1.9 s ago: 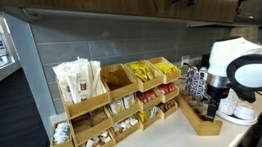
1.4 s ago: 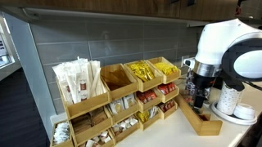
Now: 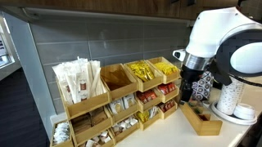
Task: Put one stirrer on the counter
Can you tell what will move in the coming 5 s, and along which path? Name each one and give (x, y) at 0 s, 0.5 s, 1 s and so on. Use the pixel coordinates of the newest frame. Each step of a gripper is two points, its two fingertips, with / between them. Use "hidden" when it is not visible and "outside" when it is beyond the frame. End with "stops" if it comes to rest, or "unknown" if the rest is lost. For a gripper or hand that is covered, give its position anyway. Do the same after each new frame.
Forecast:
gripper: (182, 90)/(181, 103) (157, 81)/(153, 94) (137, 77)/(131, 89) (134, 76)/(127, 88) (126, 70)/(118, 80) (119, 73)/(110, 82) (115, 76)/(110, 81) (117, 76)/(112, 81) (117, 77)/(112, 82) (116, 77)/(112, 81) (115, 79)/(112, 83)

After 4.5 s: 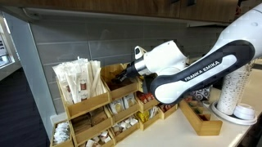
thin wooden stirrer: (114, 82) (114, 81) (113, 78) (113, 74) (116, 69) (126, 81) (140, 104) (152, 122) (163, 141) hidden hidden
gripper: (116, 77)/(113, 81) (115, 79)/(112, 82) (113, 81)/(113, 81) (112, 75)/(112, 75) (117, 66)/(116, 66) (126, 80)/(126, 80) (143, 107)/(143, 108) (152, 122)/(152, 122) (161, 141)/(161, 141) outside (159, 133)/(158, 144)

